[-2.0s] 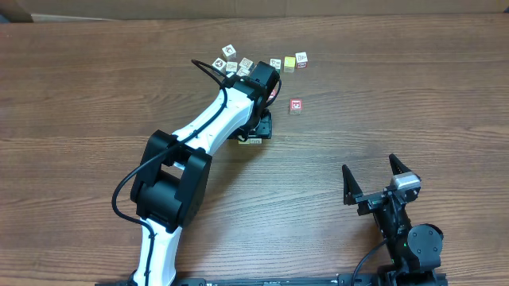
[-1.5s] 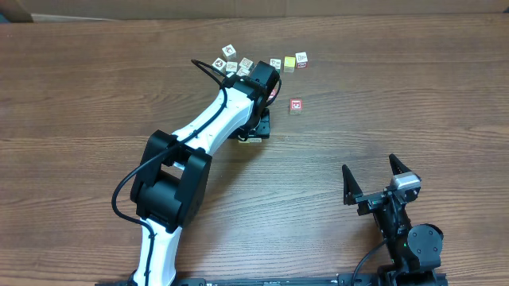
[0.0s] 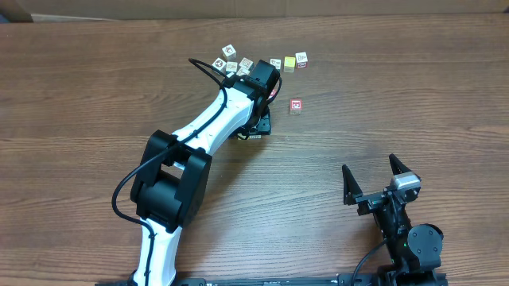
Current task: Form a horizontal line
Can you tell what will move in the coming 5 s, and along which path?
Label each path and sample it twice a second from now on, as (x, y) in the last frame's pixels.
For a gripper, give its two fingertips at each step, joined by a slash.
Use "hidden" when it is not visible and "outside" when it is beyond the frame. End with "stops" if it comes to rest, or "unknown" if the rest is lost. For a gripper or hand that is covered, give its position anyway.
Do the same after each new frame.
robot's left gripper: (237, 130)/(260, 129) (235, 129)/(264, 127) (229, 103)/(264, 98) (177, 102)/(211, 90) (165, 102)/(197, 88) stops
robot's right gripper: (347, 167)/(388, 156) (347, 167)/(388, 156) (347, 167)/(388, 156) (347, 167)/(388, 156) (347, 167)/(388, 156) (347, 167)/(388, 156) (347, 167)/(388, 156) (345, 168)/(382, 160) (359, 151)/(400, 147) (335, 103)/(375, 108) (307, 114)/(338, 120)

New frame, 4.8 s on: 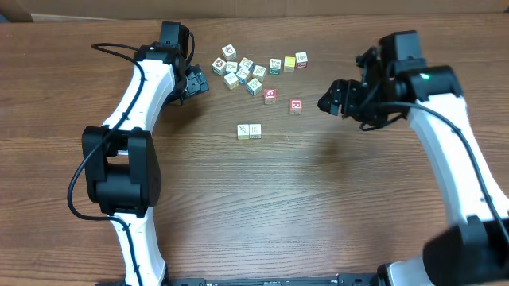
red letter E block: (296, 106) hidden hidden hidden hidden hidden hidden (299, 130) (297, 134) stops
robot's right gripper: (320, 107)/(348, 115) (289, 114)/(324, 115) (286, 108)/(312, 108) (286, 99)/(307, 100) (290, 106)/(305, 106) (294, 108)/(303, 108) (298, 110)/(307, 111) (297, 129)/(306, 131) (294, 130)/(306, 136) (291, 128)/(311, 137) (285, 135)/(304, 143)

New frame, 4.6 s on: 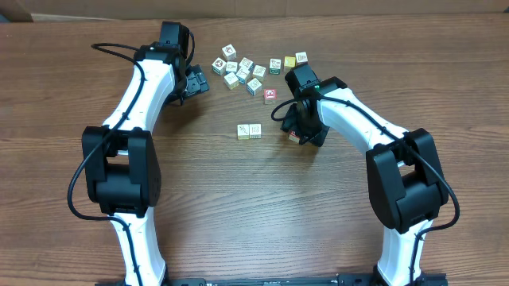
robot's right gripper: (290, 131)/(310, 140) (281, 134)/(299, 143) (273, 133)/(292, 141) (287, 140)/(308, 144) (281, 128)/(312, 122) (284, 138)/(305, 128) (286, 134)/(298, 127) (285, 128)/(295, 124) (287, 135)/(300, 130) (286, 128)/(295, 125) (280, 127)/(297, 124)

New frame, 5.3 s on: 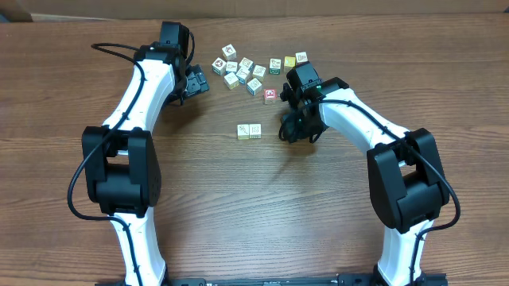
robot's right gripper: (287, 136)/(303, 130) (289, 131)/(299, 127) (289, 126)/(295, 124) (283, 124)/(290, 123) (273, 129)/(280, 128) (267, 124)/(283, 121) (277, 115)/(289, 113) (289, 119)/(293, 118) (284, 124)/(287, 123) (280, 128)/(284, 127) (278, 130)/(284, 130)

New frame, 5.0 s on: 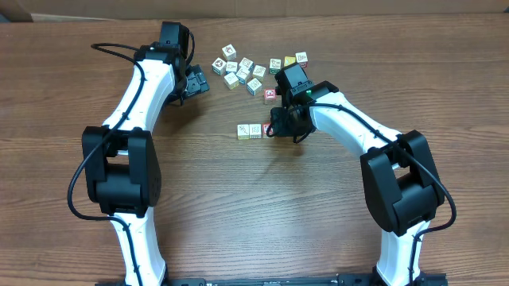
robot's right gripper: (278, 130)/(284, 130) (279, 132)/(285, 132) (278, 129)/(283, 128) (277, 130)/(283, 130) (277, 130)/(282, 130) (277, 130)/(282, 130) (276, 130)/(283, 130) (284, 128)/(286, 128) (284, 108)/(293, 108) (275, 88)/(292, 89) (266, 89)/(286, 87)

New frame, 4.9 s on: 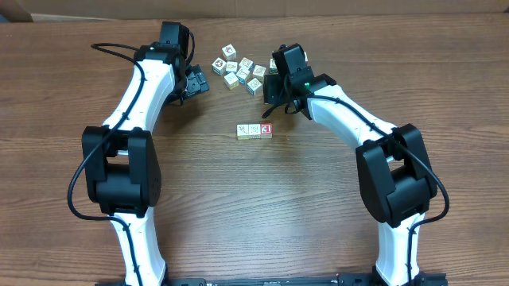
robot's right gripper: (267, 88)/(286, 87) (263, 93)/(284, 91) (258, 101)/(276, 99) (263, 97)/(279, 95) (267, 96)/(278, 95) (272, 98)/(282, 96) (268, 89)/(287, 86) (266, 97)/(286, 94) (275, 95)/(283, 94) (286, 104)/(295, 102) (304, 121)/(314, 120)

